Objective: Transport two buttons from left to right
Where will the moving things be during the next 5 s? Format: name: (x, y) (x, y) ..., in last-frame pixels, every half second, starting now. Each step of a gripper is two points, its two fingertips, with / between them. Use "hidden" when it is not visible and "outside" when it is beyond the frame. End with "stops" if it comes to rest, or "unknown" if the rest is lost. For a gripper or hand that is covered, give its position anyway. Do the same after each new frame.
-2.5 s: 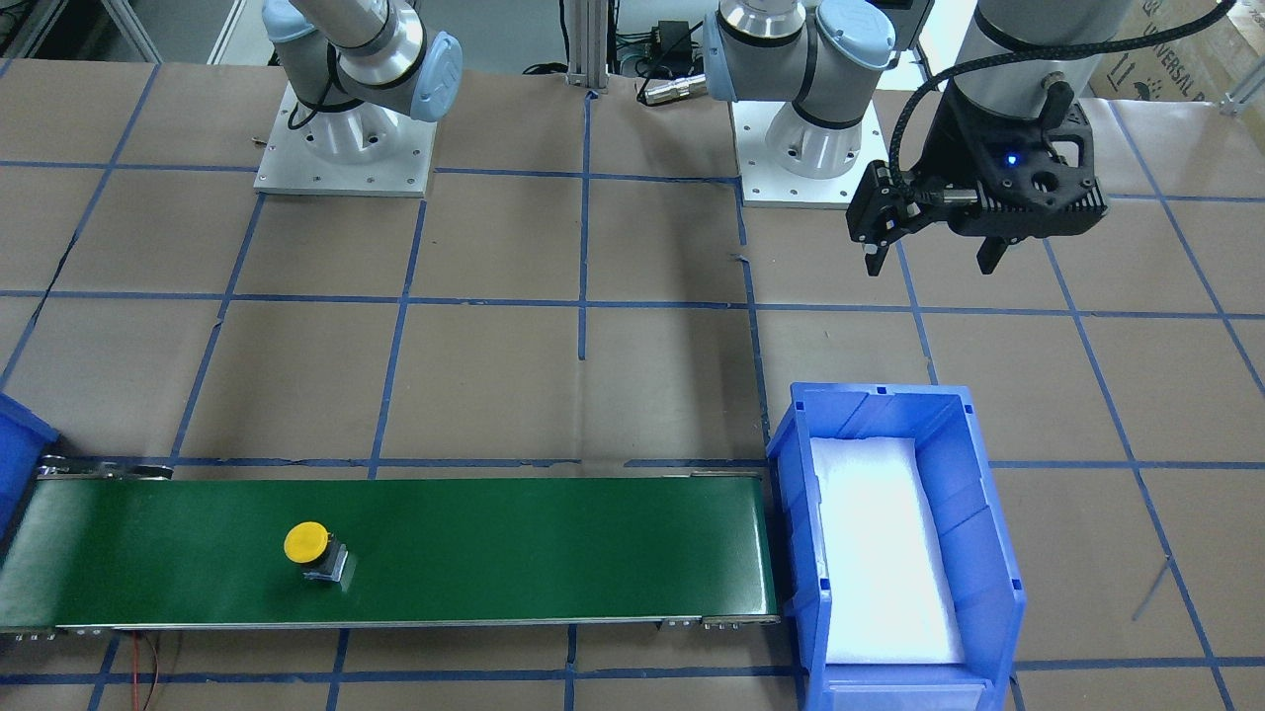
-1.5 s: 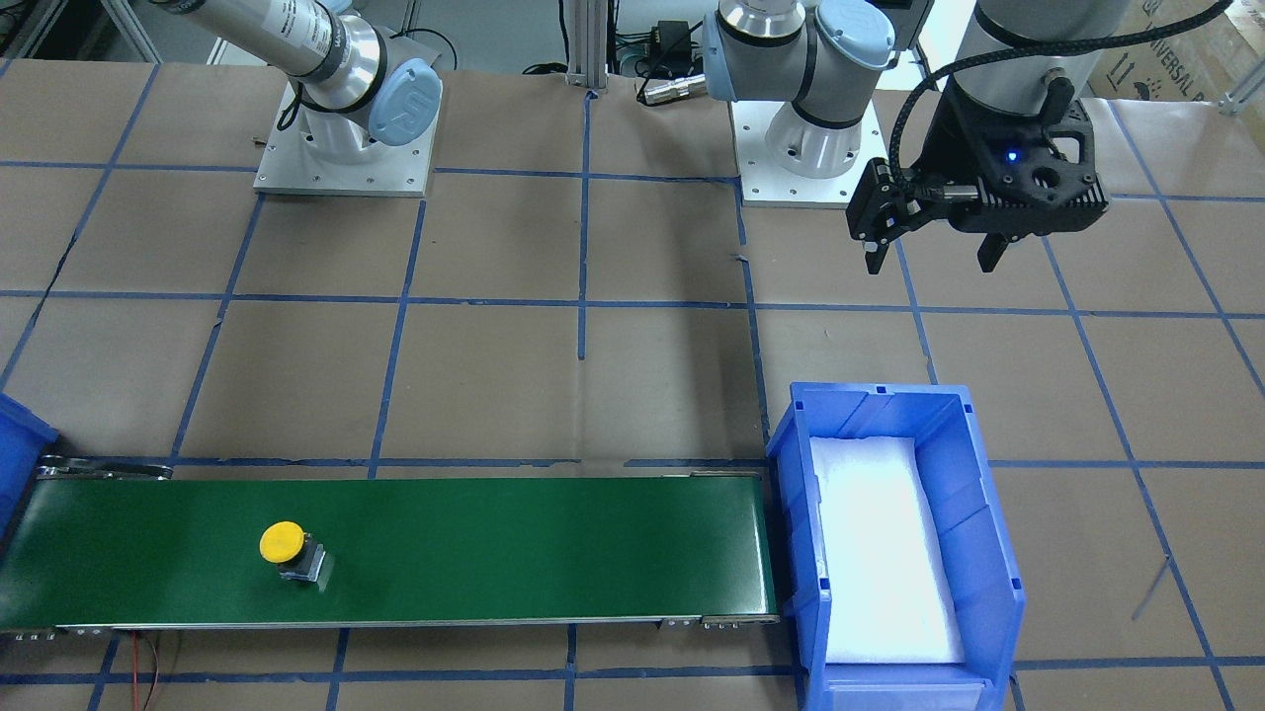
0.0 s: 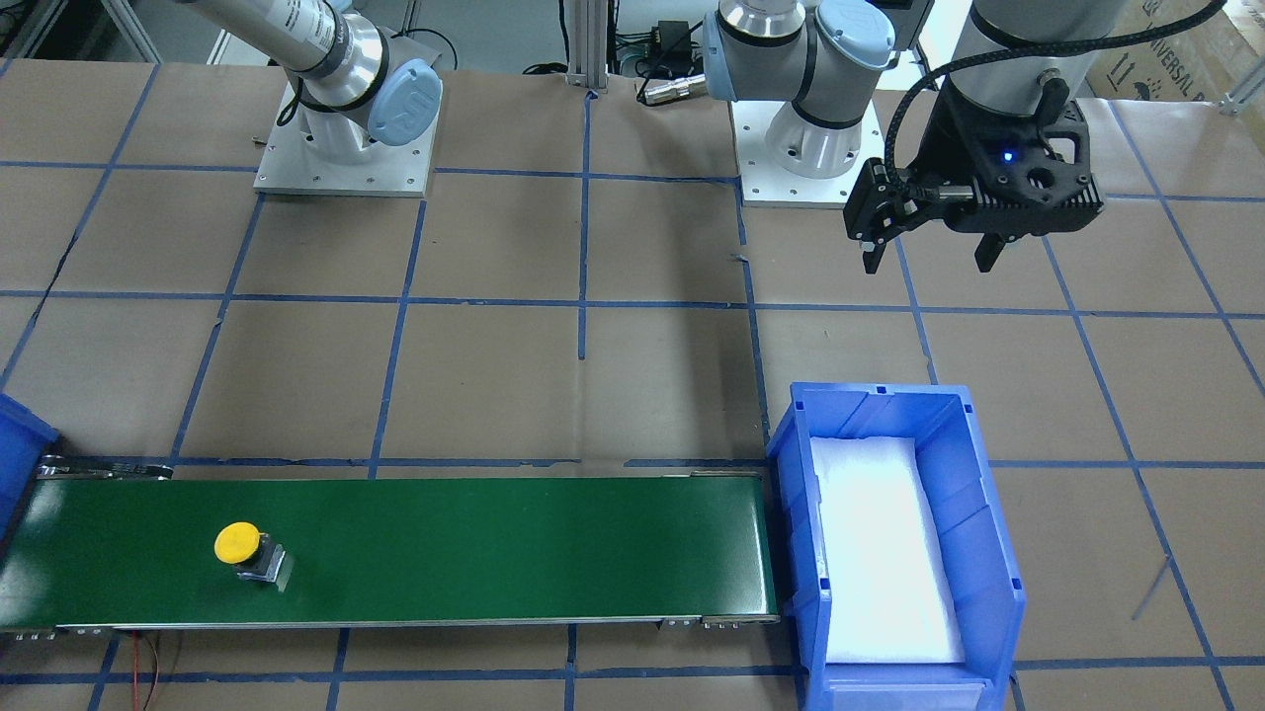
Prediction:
yellow push button: (251, 553) (238, 553) (226, 553) (209, 554) (193, 555) (180, 554) (168, 553) (137, 553) (97, 553) hidden hidden
robot's right gripper: outside outside (69, 500)/(39, 589) (150, 531)/(119, 621) (175, 522)/(146, 611) (182, 516)/(154, 603) (176, 517)/(150, 598) (164, 537)/(151, 578) (74, 535)/(55, 576) outside outside

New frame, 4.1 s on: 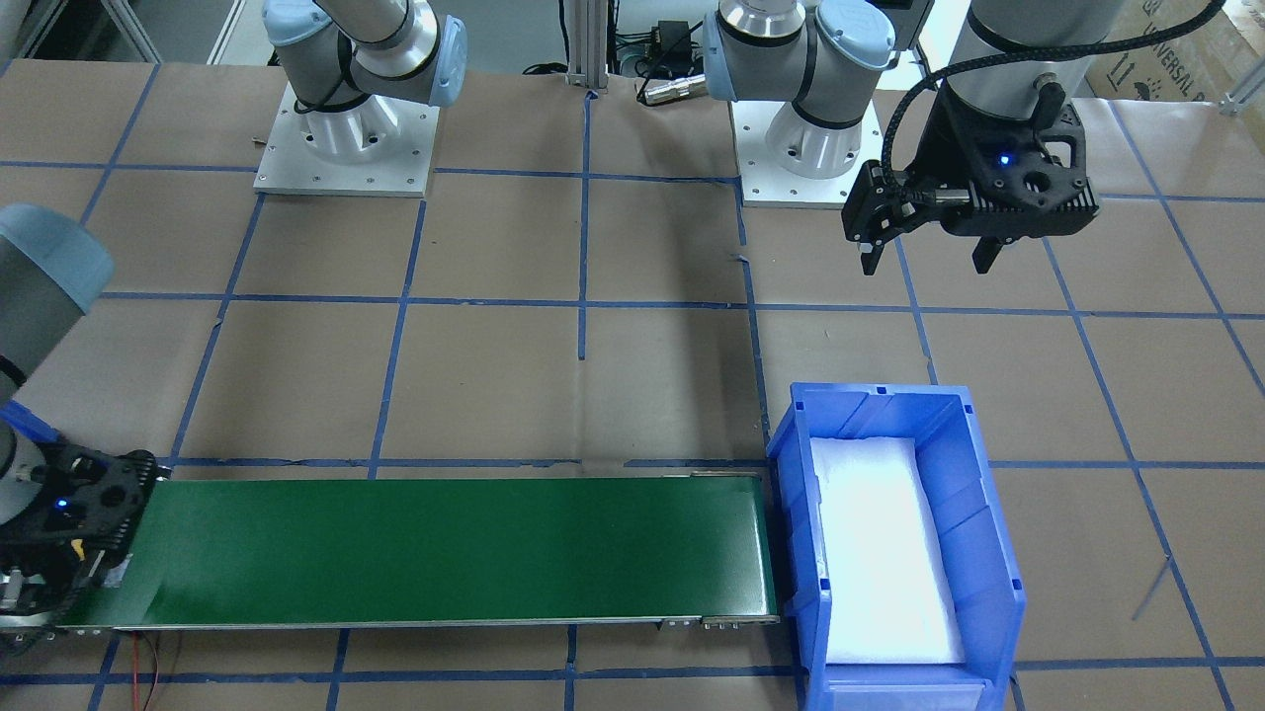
robot's right gripper: (22, 528)/outside outside outside outside outside outside outside outside (67, 164)/outside (204, 208)/(108, 272) (318, 255)/(213, 303)

